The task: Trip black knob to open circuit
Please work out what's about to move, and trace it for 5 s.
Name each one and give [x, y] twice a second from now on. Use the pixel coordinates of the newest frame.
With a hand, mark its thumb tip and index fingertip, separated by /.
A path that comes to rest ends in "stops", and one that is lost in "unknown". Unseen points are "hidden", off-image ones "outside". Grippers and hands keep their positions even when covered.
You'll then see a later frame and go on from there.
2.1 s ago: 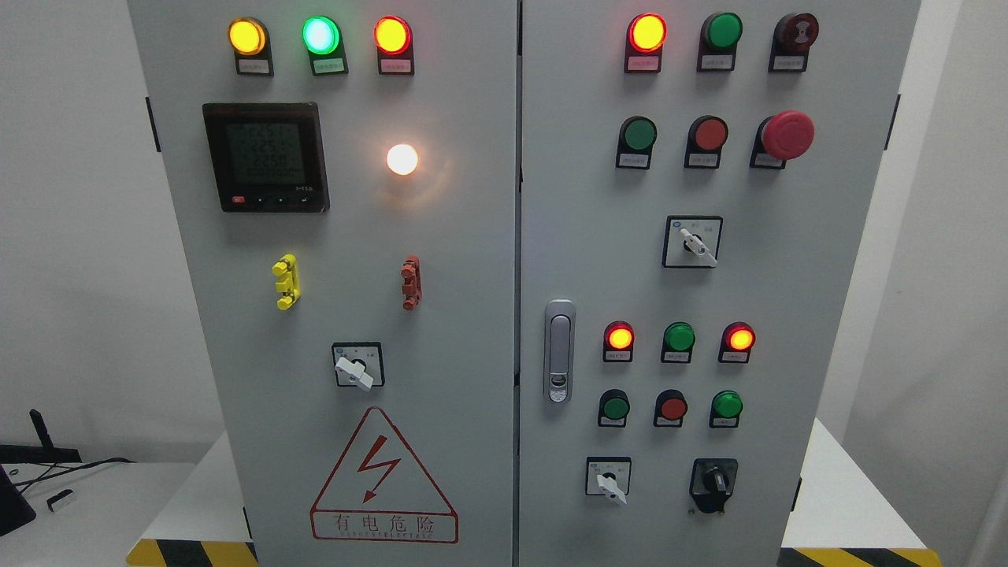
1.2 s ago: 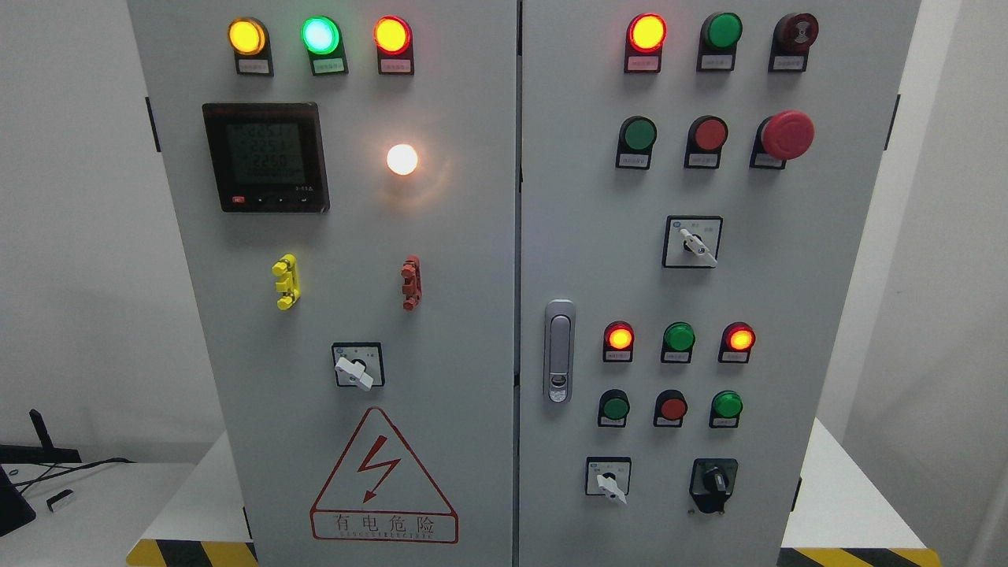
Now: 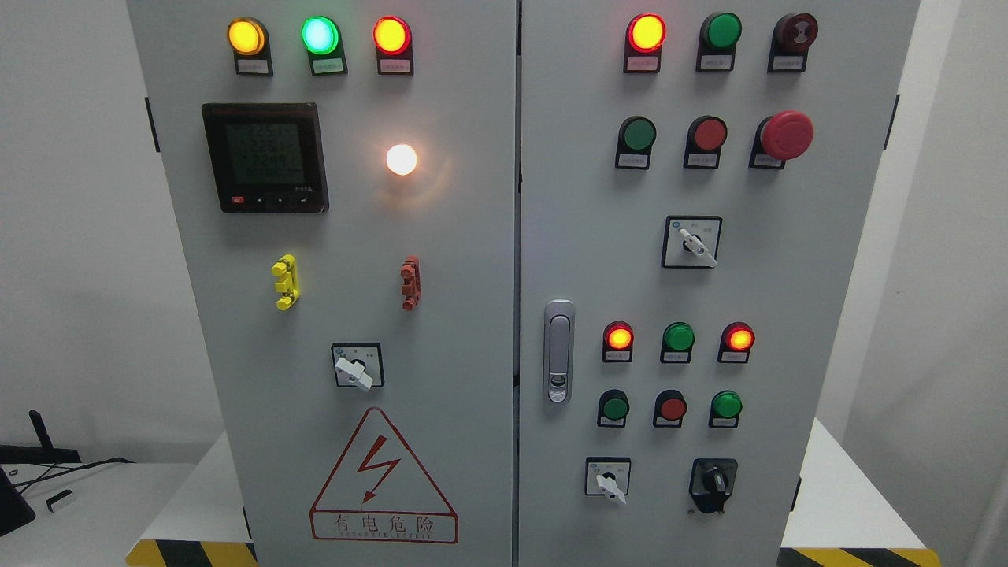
right robot hand: outside outside outside outside outside outside outside [780, 531]/[789, 524] [764, 516]/[774, 511] [753, 512]/[762, 507] [742, 507]/[751, 502]

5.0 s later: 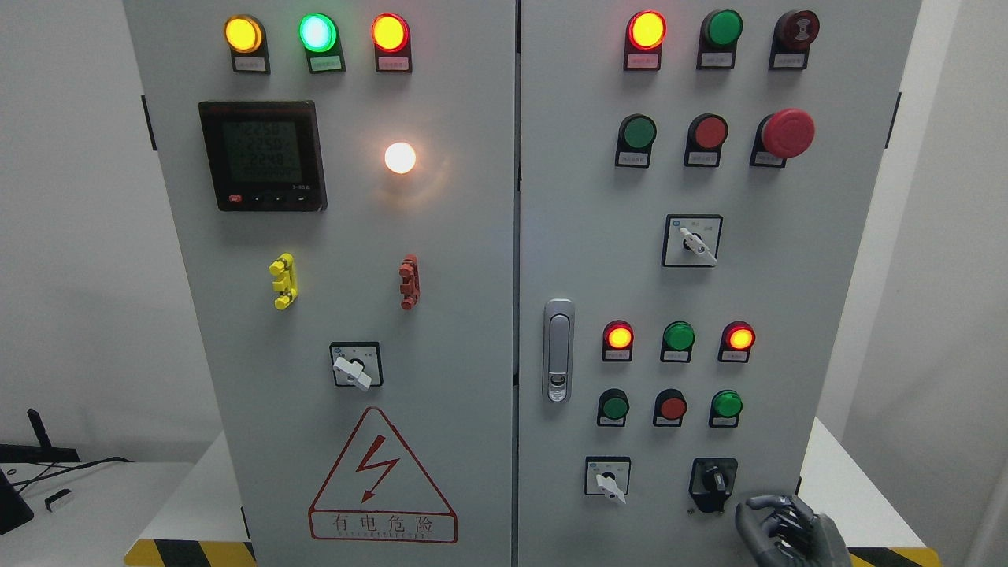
black rotary knob: [717, 482] [717, 482] [716, 482] [715, 482] [713, 480] [713, 480] [711, 480] [706, 480] [701, 479] stops
right robot hand: [742, 507]/[751, 502] [732, 506]/[742, 501] [729, 504]/[737, 499] [726, 504]/[734, 499] [723, 505]/[731, 501] [714, 507]/[725, 502] [706, 508]/[719, 501] [702, 506]/[714, 499] [698, 505]/[709, 497] [689, 505]/[701, 498] [686, 504]/[699, 497]

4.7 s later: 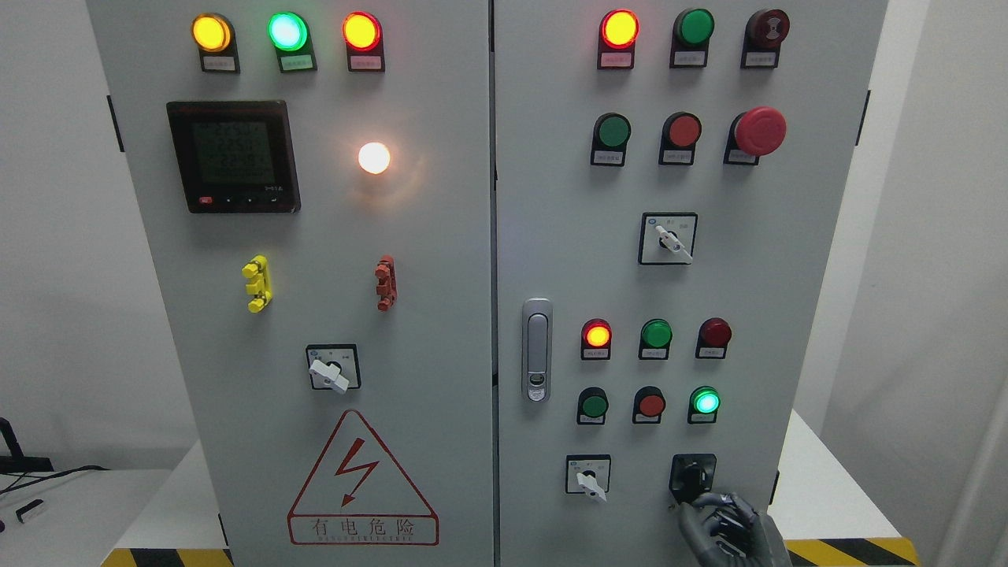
right robot hand: [684, 506]/[696, 499] [688, 502]/[701, 496] [687, 504]/[699, 496] [691, 504]/[704, 498] [693, 505]/[706, 499] [694, 507]/[707, 500] [697, 509]/[709, 502] [707, 509]/[717, 503] [719, 517]/[727, 512] outside outside

